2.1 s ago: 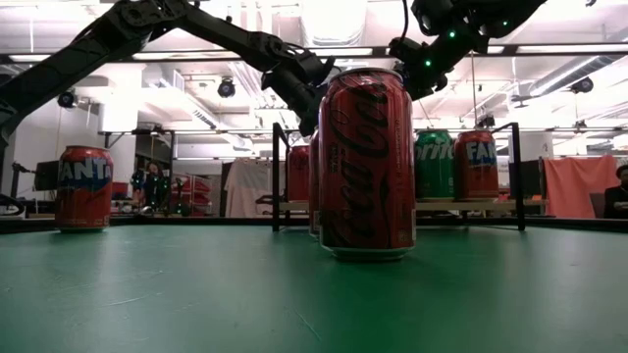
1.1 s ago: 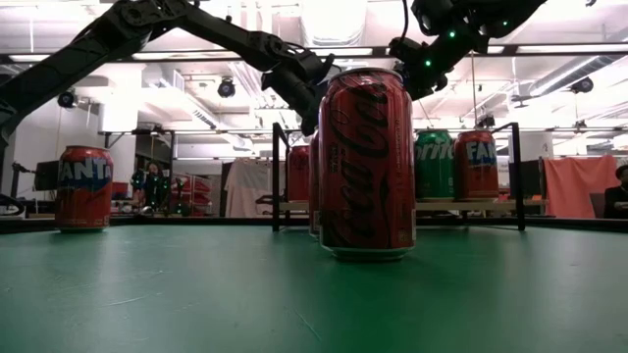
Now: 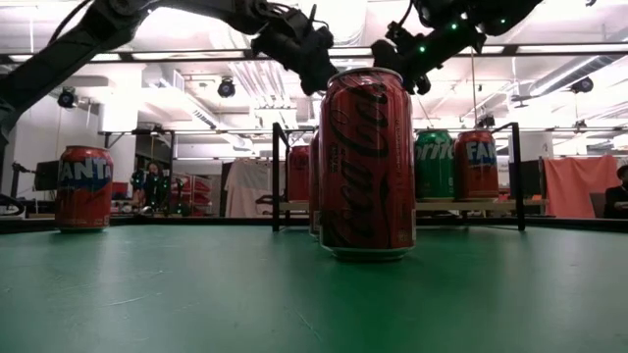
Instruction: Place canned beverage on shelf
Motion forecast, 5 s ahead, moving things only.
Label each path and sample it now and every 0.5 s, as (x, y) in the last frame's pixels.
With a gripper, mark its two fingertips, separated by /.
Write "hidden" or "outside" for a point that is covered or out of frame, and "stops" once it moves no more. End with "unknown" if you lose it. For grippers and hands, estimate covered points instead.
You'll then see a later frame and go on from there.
robot's left gripper: (345, 87)/(345, 82) (326, 43)/(326, 43) (311, 28)/(311, 28) (277, 9)/(277, 9) (256, 17)/(256, 17) (256, 37)/(256, 37) (257, 41)/(257, 41) stops
robot's right gripper: (359, 90)/(375, 97) (348, 103)/(364, 111) (340, 105)/(354, 115) (336, 95)/(348, 104) (335, 91)/(335, 91) (339, 124)/(339, 124) (343, 142)/(343, 142) (348, 146)/(348, 146) (354, 146)/(354, 146) (357, 133)/(357, 133) (361, 129)/(361, 129)

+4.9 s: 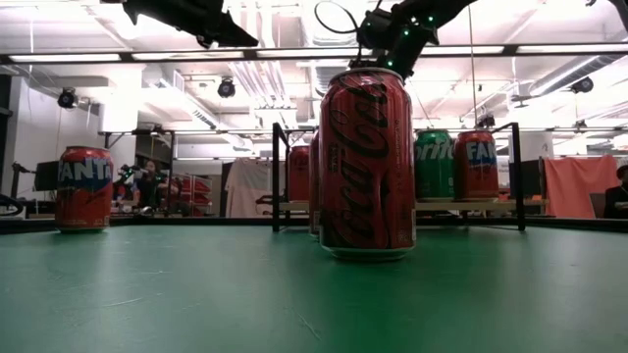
robot's left gripper: (256, 43)/(256, 43) (256, 43)/(256, 43) (256, 43)/(256, 43) (256, 43)/(256, 43) (256, 43)/(256, 43) (261, 51)/(261, 51) (271, 59)/(271, 59) (271, 62)/(271, 62) (263, 72)/(263, 72) (261, 74)/(261, 74) (259, 76)/(259, 76)
robot's right gripper: (361, 128)/(361, 128) (360, 133)/(360, 133) (358, 138)/(358, 138) (354, 137)/(354, 137) (353, 134)/(353, 134) (355, 127)/(355, 127) (362, 141)/(362, 141) (343, 129)/(343, 129) (339, 146)/(339, 146) (343, 148)/(343, 148) (358, 142)/(358, 142)

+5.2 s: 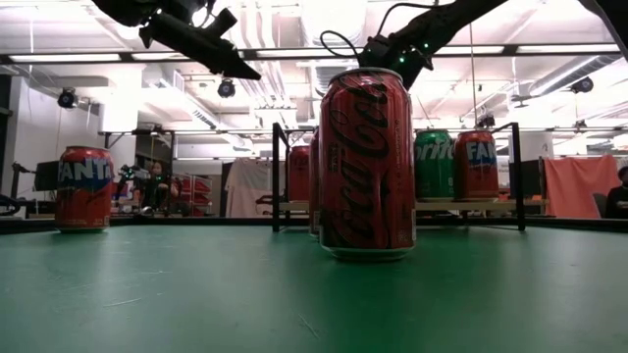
robot's left gripper: (259, 77)/(259, 77) (259, 78)/(259, 78) (259, 78)/(259, 78) (258, 78)/(258, 78) (258, 78)/(258, 78) (258, 78)/(258, 78) (258, 78)/(258, 78) (262, 72)/(262, 72) (277, 46)/(277, 46) (280, 23)/(280, 23) (272, 22)/(272, 22)
robot's right gripper: (361, 145)/(361, 145) (356, 143)/(356, 143) (343, 136)/(343, 136) (342, 147)/(343, 147) (349, 148)/(349, 148) (352, 150)/(352, 150) (355, 144)/(355, 144) (352, 112)/(352, 112) (342, 65)/(342, 65) (348, 33)/(348, 33) (368, 39)/(369, 39)

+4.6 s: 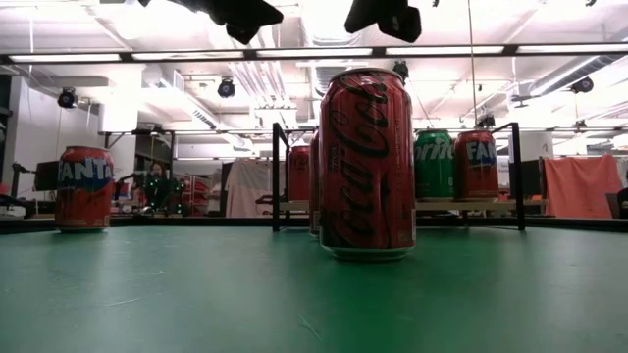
red soda can: (341, 182) (341, 182) (341, 182) (341, 182) (341, 182) (341, 182) (340, 181) (338, 175) (338, 175) (335, 178) (333, 149)
robot's left gripper: (278, 18)/(278, 18) (271, 32)/(271, 32) (259, 69)/(259, 69) (259, 85)/(259, 85) (270, 100)/(261, 91) (292, 155)/(278, 146) (305, 167)/(294, 159) (304, 173)/(293, 165) (306, 169)/(296, 162) (319, 147)/(310, 137) (308, 119)/(303, 109)
robot's right gripper: (351, 29)/(351, 29) (371, 49)/(371, 49) (366, 92)/(368, 94) (377, 97)/(388, 111) (422, 152)/(418, 156) (384, 166)/(387, 169) (352, 143)/(359, 149) (332, 147)/(342, 153) (332, 152)/(343, 159) (335, 158)/(345, 164) (333, 113)/(345, 122)

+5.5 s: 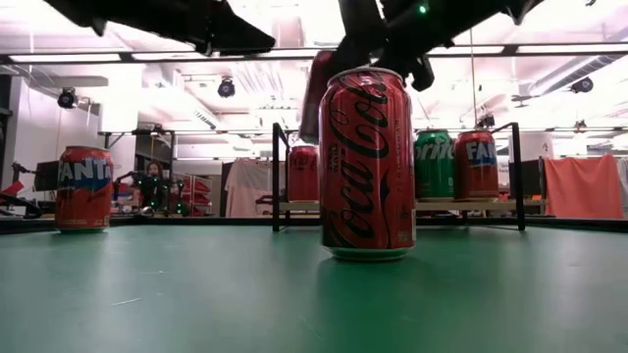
red soda can: (331, 97) (328, 94) (391, 203) (472, 210) (474, 210) (474, 210) (471, 210) (464, 205) (443, 145) (402, 5) hidden
robot's left gripper: (270, 48)/(272, 43) (248, 48)/(258, 40) (262, 51)/(271, 46) (257, 73)/(263, 73) (255, 79)/(261, 79) (254, 83)/(260, 83) (257, 94)/(263, 95) (260, 89)/(267, 89) (266, 72)/(271, 67) outside outside
robot's right gripper: (327, 70)/(348, 82) (315, 36)/(337, 49) (312, 26)/(321, 32) (379, 95)/(380, 95) (434, 113)/(438, 121) (481, 113)/(473, 132) (496, 190)/(493, 194) (491, 235)/(491, 231) (458, 176)/(462, 180) outside/(373, 17) outside

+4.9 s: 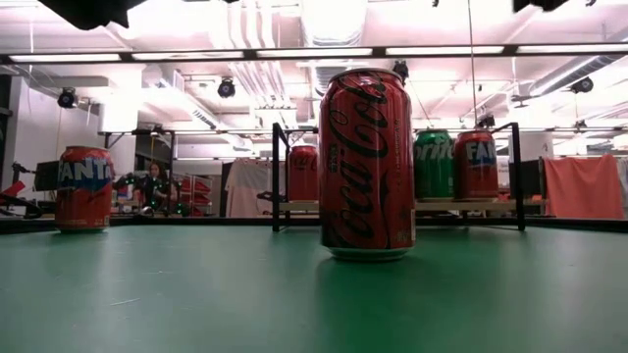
red soda can: hidden hidden hidden hidden hidden hidden (347, 2) (339, 17) (324, 43) (314, 84) (308, 120)
robot's left gripper: outside outside outside outside outside outside outside outside (316, 8)/outside (314, 68)/(341, 58) (300, 100)/(327, 94)
robot's right gripper: outside outside outside outside outside outside outside outside/(340, 16) (358, 6)/(366, 24) (367, 8)/(375, 25) (368, 11)/(375, 28)

